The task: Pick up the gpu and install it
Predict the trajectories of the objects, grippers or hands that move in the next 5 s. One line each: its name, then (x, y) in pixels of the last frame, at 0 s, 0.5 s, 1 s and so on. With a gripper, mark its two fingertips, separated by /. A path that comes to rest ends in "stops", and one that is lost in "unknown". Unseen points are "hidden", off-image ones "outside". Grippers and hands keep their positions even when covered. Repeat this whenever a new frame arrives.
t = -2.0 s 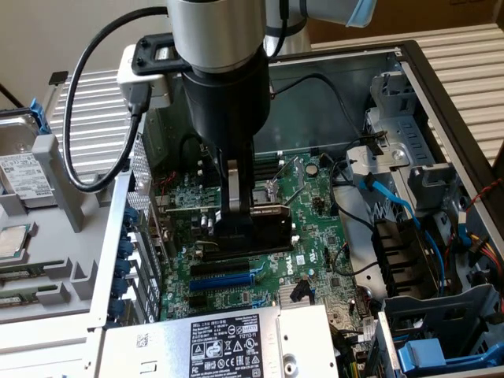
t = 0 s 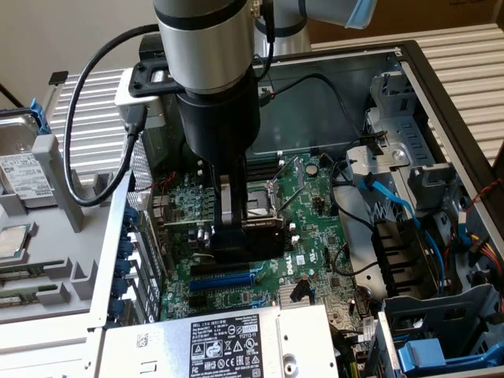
black graphics card: (226, 242) (224, 244) (223, 246) (221, 248) (219, 249) (217, 250) stops
robot gripper: (229, 250)/(228, 235) (227, 252)/(226, 237) (225, 254)/(224, 239) (223, 256)/(222, 241) (221, 258)/(220, 243) (218, 259)/(218, 244) (217, 259)/(217, 245) stops

